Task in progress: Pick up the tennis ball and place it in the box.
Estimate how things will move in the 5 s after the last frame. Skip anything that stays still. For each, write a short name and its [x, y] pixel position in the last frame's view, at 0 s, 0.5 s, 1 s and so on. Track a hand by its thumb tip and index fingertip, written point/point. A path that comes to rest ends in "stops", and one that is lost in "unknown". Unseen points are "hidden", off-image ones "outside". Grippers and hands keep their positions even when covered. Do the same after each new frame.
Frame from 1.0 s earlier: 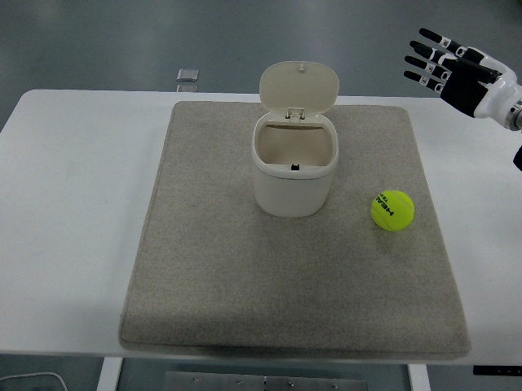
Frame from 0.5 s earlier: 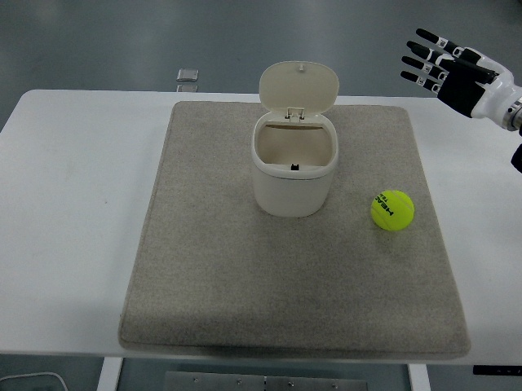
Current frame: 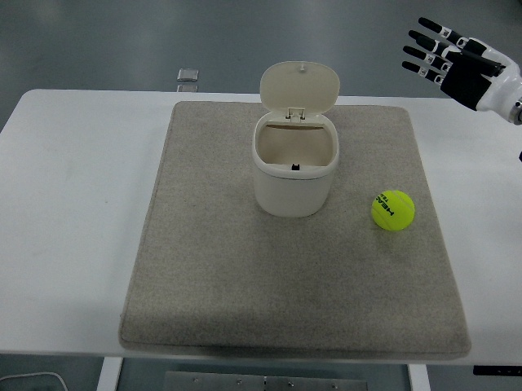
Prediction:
yellow tennis ball: [392, 210] [392, 210] [392, 210] [392, 210] [392, 210] [392, 210] [392, 210] [392, 210] [389, 195] [360, 150] [312, 137]
black and white robot hand: [417, 40]/[419, 20] [424, 46]/[423, 11] [441, 53]/[447, 11] [456, 95]/[454, 43] [447, 162]/[428, 102] [410, 214]/[384, 160] [399, 227]/[373, 175] [397, 229]/[373, 188] [393, 214]/[372, 176] [366, 174]/[340, 130] [319, 161]/[292, 115]

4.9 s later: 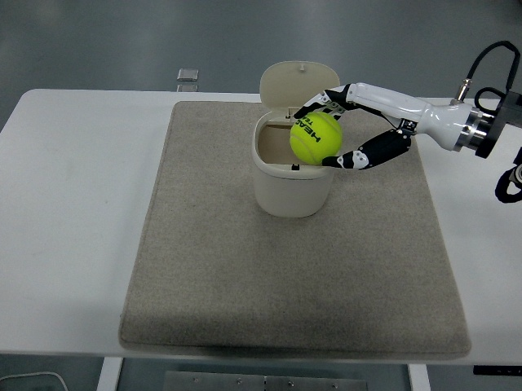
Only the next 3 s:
yellow tennis ball: [316, 138] [299, 132] [299, 135] [299, 163] hidden hidden hidden
black and white robot hand: [323, 162]/[295, 116] [304, 155]/[280, 110] [306, 159]/[280, 108] [317, 161]/[288, 104] [345, 141]/[324, 85] [372, 118]/[366, 73] [383, 104]/[386, 76]

